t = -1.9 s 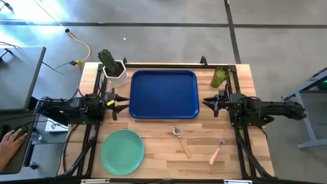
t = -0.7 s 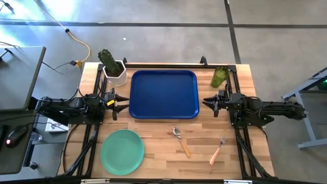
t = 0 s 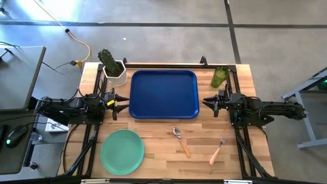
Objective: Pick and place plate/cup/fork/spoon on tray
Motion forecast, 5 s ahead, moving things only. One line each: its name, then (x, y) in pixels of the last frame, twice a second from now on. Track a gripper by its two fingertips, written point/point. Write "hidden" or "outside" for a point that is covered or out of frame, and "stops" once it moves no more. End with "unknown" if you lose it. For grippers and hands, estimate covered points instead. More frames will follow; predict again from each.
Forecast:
robot's left gripper: (129, 100)/(130, 105) (129, 100)/(130, 105) (129, 100)/(130, 105) (129, 99)/(130, 104) (129, 98)/(130, 103) (128, 95)/(128, 100) (124, 90)/(124, 96) (126, 90)/(126, 96) (134, 98)/(134, 104) (138, 108)/(138, 114) (135, 118)/(134, 124)

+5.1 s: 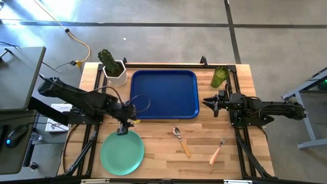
mint green plate: (122, 152) (122, 152) (122, 152) (122, 152) (124, 153) (128, 157) (133, 154) (147, 139) (162, 114) (163, 94) (165, 89)
robot's left gripper: (134, 121)/(133, 126) (133, 126)/(132, 132) (132, 127)/(132, 132) (131, 128)/(131, 133) (131, 130)/(131, 132) (130, 135)/(130, 135) (132, 132)/(132, 132) (139, 122)/(139, 122) (145, 106)/(145, 106) (143, 93)/(143, 93) (147, 93)/(147, 93)

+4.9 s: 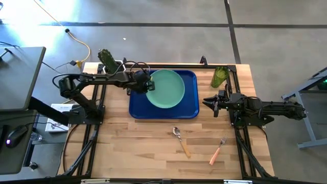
robot's left gripper: (147, 92)/(147, 92) (147, 95)/(147, 95) (144, 95)/(145, 95) (144, 95)/(145, 94) (144, 95)/(145, 94) (144, 94)/(145, 94) (144, 92)/(145, 92) (145, 86)/(147, 86) (152, 77)/(153, 78) (148, 80)/(148, 81) (147, 70)/(147, 71)

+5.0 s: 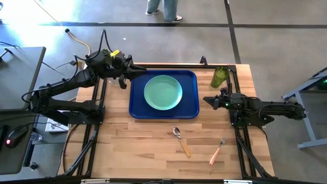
green textured cup: (220, 77) (220, 77) (220, 77) (220, 77) (220, 77) (220, 77) (220, 77) (220, 78) (220, 78) (215, 71) (201, 67)
robot's right gripper: (203, 98)/(204, 97) (210, 83)/(210, 82) (219, 72)/(220, 70) (220, 71)/(223, 70) (218, 74)/(221, 73) (215, 77)/(220, 75) (212, 79)/(217, 77) (214, 79)/(214, 79) (214, 79)/(214, 79) (210, 72)/(210, 72) (200, 72)/(200, 72)

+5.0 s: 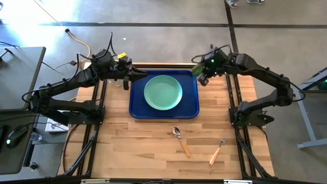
green textured cup: (201, 67) (184, 90) (172, 109) (166, 122) (167, 126) stops
robot's left gripper: (148, 73)/(148, 75) (146, 76)/(147, 78) (145, 80)/(145, 81) (144, 79)/(144, 80) stops
robot's right gripper: (200, 72)/(200, 72) (186, 96)/(186, 96) (172, 116)/(172, 116) (170, 132)/(170, 132) (172, 136)/(172, 136) (172, 138)/(171, 136) (170, 137)/(169, 135) (170, 136)/(169, 133) (169, 136)/(168, 133) stops

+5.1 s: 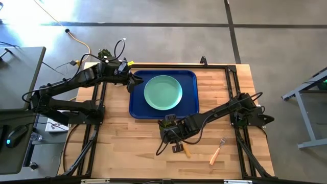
robot's left gripper: (142, 79)/(144, 81) (142, 79)/(144, 81) (143, 83)/(145, 86) (144, 87)/(144, 90) (149, 97)/(149, 100) (150, 109)/(150, 113) (154, 115)/(156, 118) (161, 117)/(162, 120) (164, 118)/(166, 121) (163, 119)/(164, 121) (163, 121)/(163, 121)
robot's right gripper: (168, 138)/(167, 133) (166, 135)/(165, 130) (165, 123)/(167, 118) (172, 112)/(174, 107) (174, 106)/(178, 102) (174, 101)/(178, 98) (174, 95)/(178, 92) stops

